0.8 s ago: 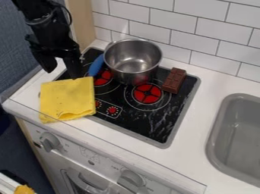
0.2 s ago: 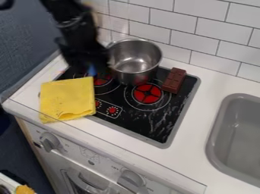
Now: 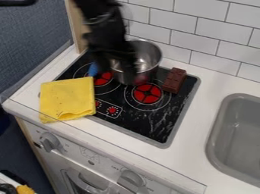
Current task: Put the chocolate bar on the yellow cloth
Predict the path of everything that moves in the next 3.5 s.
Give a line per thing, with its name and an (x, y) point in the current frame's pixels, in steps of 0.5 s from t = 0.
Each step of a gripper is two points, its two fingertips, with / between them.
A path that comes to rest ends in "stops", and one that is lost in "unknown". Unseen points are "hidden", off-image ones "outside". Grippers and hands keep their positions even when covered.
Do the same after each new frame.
chocolate bar: (174, 81) (174, 81) (175, 81) (177, 82) (175, 75) (157, 62) (95, 73) (82, 81)
steel pot with blue handle: (130, 62) (130, 61) (128, 62) (130, 58) (130, 56) (127, 55) stops
black robot gripper: (103, 76)/(130, 83) (144, 78)/(169, 86) (169, 73)/(193, 83) (171, 76)/(191, 84) (168, 72)/(186, 78) (149, 60)/(166, 65) (88, 71)/(105, 75) (74, 77)/(91, 83)

